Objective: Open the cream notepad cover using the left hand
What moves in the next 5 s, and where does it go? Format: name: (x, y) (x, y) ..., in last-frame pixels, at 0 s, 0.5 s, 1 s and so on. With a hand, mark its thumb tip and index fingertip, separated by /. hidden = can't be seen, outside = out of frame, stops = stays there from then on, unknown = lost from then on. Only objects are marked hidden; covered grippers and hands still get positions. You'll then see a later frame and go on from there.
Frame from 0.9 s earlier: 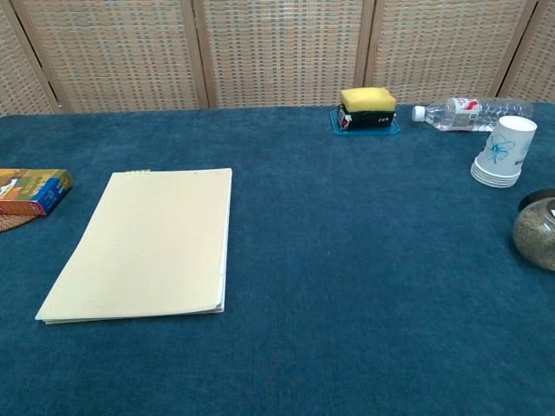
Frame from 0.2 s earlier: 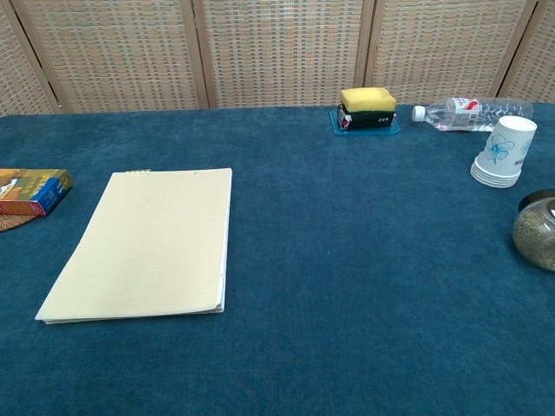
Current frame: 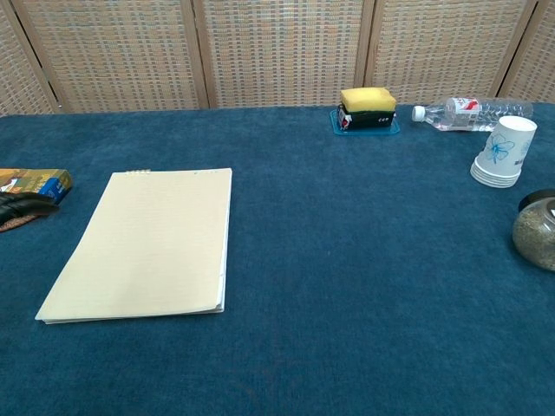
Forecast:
cream notepad: (153, 247) (153, 247) (153, 247) (154, 244) (155, 242) (158, 240) (165, 235) (164, 242) (158, 275) (143, 313) (141, 293)
left robot hand: (0, 290)/(59, 209) (52, 329)/(114, 247) (61, 327)/(114, 246) (64, 314)/(114, 233) (68, 301)/(117, 220) (79, 288)/(126, 209) (90, 274)/(128, 210) (92, 270)/(101, 258) (66, 299)/(80, 285) (11, 305)/(28, 292) (29, 186)/(40, 177)

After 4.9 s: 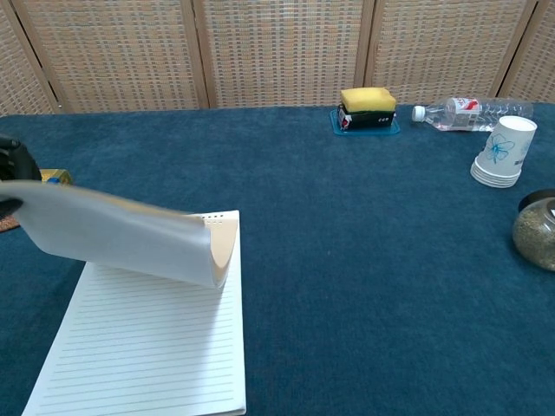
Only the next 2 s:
cream notepad: (140, 301) (141, 262) (143, 237) (154, 274) (154, 274)
left robot hand: (22, 203)/(36, 189) (58, 120)/(56, 128) (96, 65)/(82, 88) (89, 42)/(50, 3) outside

